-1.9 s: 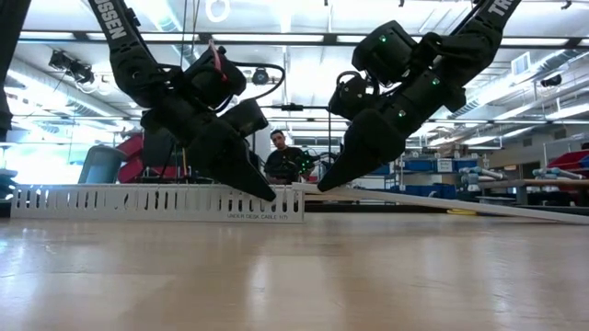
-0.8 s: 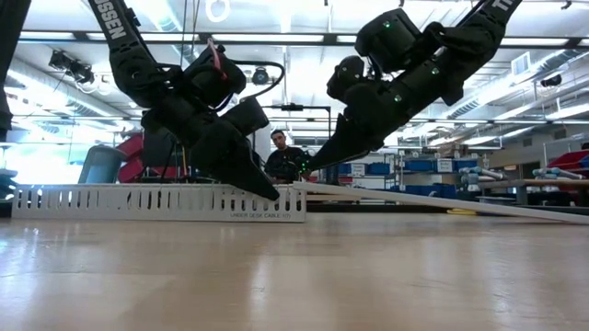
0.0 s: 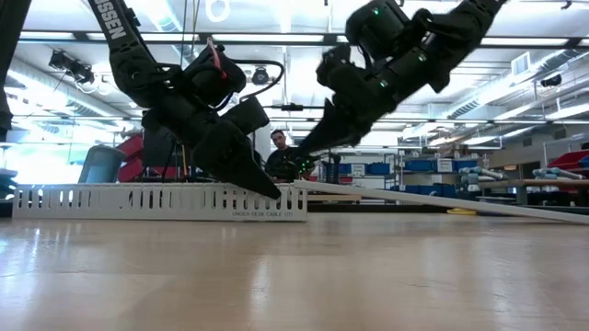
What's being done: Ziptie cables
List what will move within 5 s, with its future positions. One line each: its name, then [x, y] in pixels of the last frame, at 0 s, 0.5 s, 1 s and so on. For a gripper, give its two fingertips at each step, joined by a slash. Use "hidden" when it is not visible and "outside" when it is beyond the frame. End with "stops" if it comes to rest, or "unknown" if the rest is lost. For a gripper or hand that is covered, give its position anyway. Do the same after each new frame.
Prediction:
long white duct cover: [449, 202] [449, 202] [449, 202] [437, 203] [435, 203] [434, 203] [434, 203] [434, 203] [435, 202] [435, 198] [432, 194]
robot's left gripper: [281, 196]/[278, 194] [281, 196]/[278, 194] [281, 195]/[279, 194] [281, 196]/[278, 195] [281, 196]/[278, 195] [278, 198]/[275, 196] [265, 205]/[259, 202] [253, 197]/[246, 193] [252, 198]/[247, 196] [256, 195]/[251, 194] [256, 195]/[252, 193]
robot's right gripper: [299, 150]/[299, 150] [345, 152]/[345, 152] [374, 154]/[374, 154] [314, 181]/[314, 181] [300, 180]/[300, 180] [301, 181]/[301, 181] [307, 188]/[307, 188] [304, 185]/[304, 185] [300, 180]/[300, 180] [277, 183]/[277, 183] [240, 168]/[240, 168]

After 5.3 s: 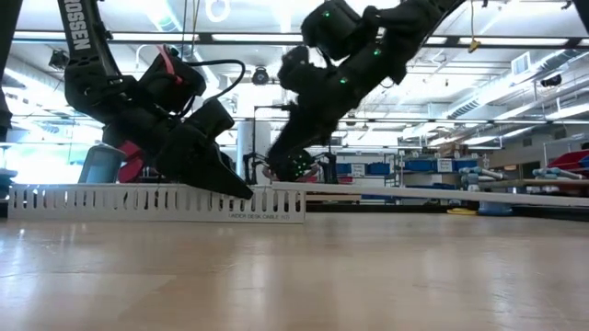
long white duct cover: [433, 193] [407, 190] [401, 188] [410, 186] [408, 187] [404, 189] [389, 190] [366, 188] [354, 187] stops
robot's left gripper: [256, 196]/[251, 194] [255, 196]/[250, 194] [252, 201]/[247, 198] [232, 207]/[222, 205] [218, 205]/[208, 204] [222, 201]/[215, 201] [223, 201]/[216, 200] [225, 200]/[219, 198] [224, 202]/[220, 197] [223, 205]/[217, 200] [218, 207]/[209, 204]
robot's right gripper: [267, 154]/[267, 154] [261, 191]/[261, 191] [259, 192]/[259, 192] [260, 194]/[260, 194] [259, 193]/[259, 193] [231, 177]/[231, 177] [275, 150]/[275, 150] [240, 192]/[240, 192] stops

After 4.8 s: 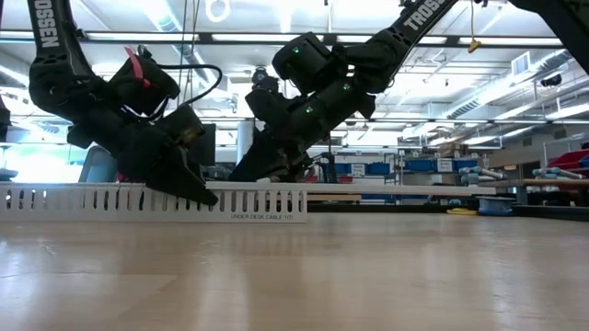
long white duct cover: [350, 188] [356, 188] [363, 188] [367, 188] [356, 189] [357, 188] [359, 183] [363, 188] stops
robot's left gripper: [223, 205]/[215, 201] [198, 200]/[185, 197] [188, 208]/[176, 206] [191, 206]/[181, 203] [196, 204]/[186, 201] [197, 203]/[188, 201] [201, 198]/[193, 195] [206, 192]/[197, 188] [205, 193]/[197, 189] [216, 201]/[208, 199] [215, 203]/[209, 201]
robot's right gripper: [241, 196]/[241, 196] [240, 196]/[240, 196] [243, 179]/[243, 179] [279, 180]/[279, 180] [230, 182]/[230, 182] [243, 159]/[243, 159] [245, 159]/[245, 159] [245, 160]/[245, 160] [245, 159]/[245, 159] [244, 159]/[244, 159] [249, 164]/[249, 164]

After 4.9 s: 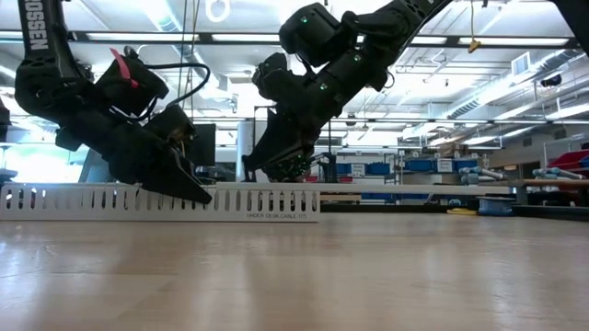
white slotted cable duct: [159, 203] [159, 203] [158, 202] [152, 203] [140, 203] [140, 203] [140, 203] [140, 203] [141, 203] [152, 202] [176, 202]
long white duct cover: [363, 188] [359, 188] [346, 188] [342, 188] [338, 188] [338, 188] [338, 188] [338, 188] [340, 189] [353, 189] [378, 189]
robot's left gripper: [215, 203]/[209, 201] [215, 203]/[209, 201] [214, 204]/[208, 201] [199, 212]/[189, 209] [187, 208]/[175, 202] [196, 200]/[188, 193] [211, 188]/[201, 184] [173, 188]/[160, 179] [168, 206]/[158, 201] [175, 204]/[168, 200] [202, 205]/[197, 203]
robot's right gripper: [248, 164]/[248, 164] [265, 180]/[265, 180] [241, 188]/[241, 188] [244, 190]/[244, 190] [245, 191]/[245, 191] [245, 191]/[245, 191] [245, 191]/[245, 191] [245, 191]/[245, 191] [243, 190]/[243, 190] [254, 168]/[254, 168] [307, 174]/[307, 174]

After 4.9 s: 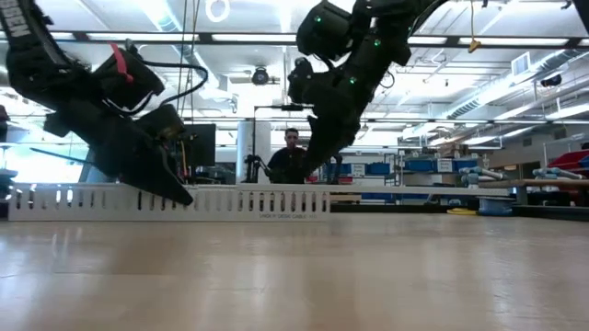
white slotted cable duct: [169, 202] [203, 202] [229, 202] stops
long white duct cover: [372, 189] [402, 189] [424, 189] [420, 189] [421, 189] [420, 189] [420, 188] [426, 189] [432, 189] [429, 189] [411, 189]
robot's left gripper: [194, 204]/[188, 202] [234, 202]/[230, 201] [246, 205]/[243, 204] [248, 203]/[245, 201] [248, 203]/[245, 201] [250, 201]/[248, 198] [260, 187]/[258, 181] [267, 206]/[265, 201] [272, 206]/[271, 202] stops
robot's right gripper: [303, 169]/[303, 169] [282, 170]/[282, 170] [333, 172]/[333, 172] [277, 176]/[277, 176] [318, 188]/[318, 188] [286, 194]/[286, 194] [285, 194]/[285, 194] [285, 194]/[285, 194] [284, 193]/[284, 193] [317, 179]/[317, 179] [284, 200]/[284, 200]

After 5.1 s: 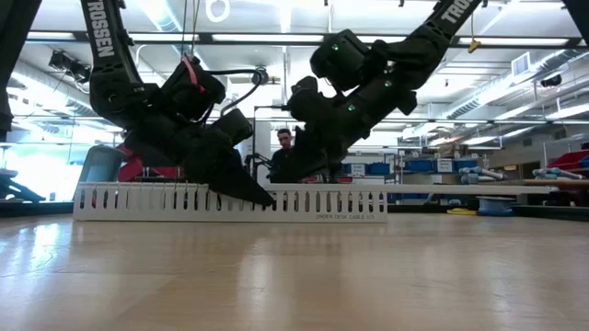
white slotted cable duct: [230, 202] [230, 202] [229, 203] [227, 203] [226, 203] [225, 203] [225, 202] [222, 203] stops
long white duct cover: [407, 188] [407, 188] [405, 188] [403, 188] [401, 188] [400, 188] [398, 188] [389, 188] [379, 188] [373, 188] [370, 188]
robot's left gripper: [272, 205]/[271, 202] [273, 205]/[271, 201] [272, 206]/[271, 201] [268, 204]/[266, 198] [246, 204]/[243, 197] [248, 206]/[247, 202] [248, 207]/[246, 203] [248, 206]/[246, 202] [248, 207]/[246, 200] [221, 199]/[215, 189] [222, 206]/[218, 203]
robot's right gripper: [284, 199]/[284, 199] [284, 198]/[284, 198] [285, 199]/[285, 199] [285, 199]/[285, 199] [283, 197]/[283, 197] [281, 195]/[281, 195] [323, 171]/[323, 171] [282, 196]/[282, 196] stops

